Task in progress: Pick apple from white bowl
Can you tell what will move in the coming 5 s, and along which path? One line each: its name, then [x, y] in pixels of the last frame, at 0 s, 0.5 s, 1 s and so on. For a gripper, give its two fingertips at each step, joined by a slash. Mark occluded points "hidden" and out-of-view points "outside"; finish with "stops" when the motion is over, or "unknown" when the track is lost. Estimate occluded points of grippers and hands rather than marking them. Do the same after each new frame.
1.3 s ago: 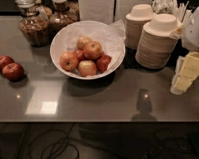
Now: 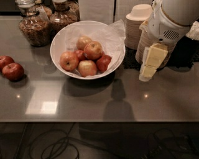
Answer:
robot gripper with yellow fingers: [144, 80]/[140, 28] [131, 75]/[132, 24] [116, 68]/[119, 18] [101, 62]/[105, 18] [93, 58]/[95, 29] [92, 64]/[95, 24] [91, 66]/[95, 24] [90, 67]/[95, 28] [90, 67]/[94, 33] [89, 66]/[93, 38] [89, 64]/[92, 41]

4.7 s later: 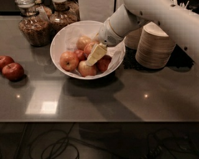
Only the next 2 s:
red-yellow apple with sticker: [93, 50] [93, 51] [93, 51] [92, 49] [91, 41]
robot gripper with yellow fingers: [89, 65]/[92, 39] [88, 63]/[91, 41] [89, 59]/[91, 42] [88, 57]/[91, 39] [88, 51]/[90, 31]

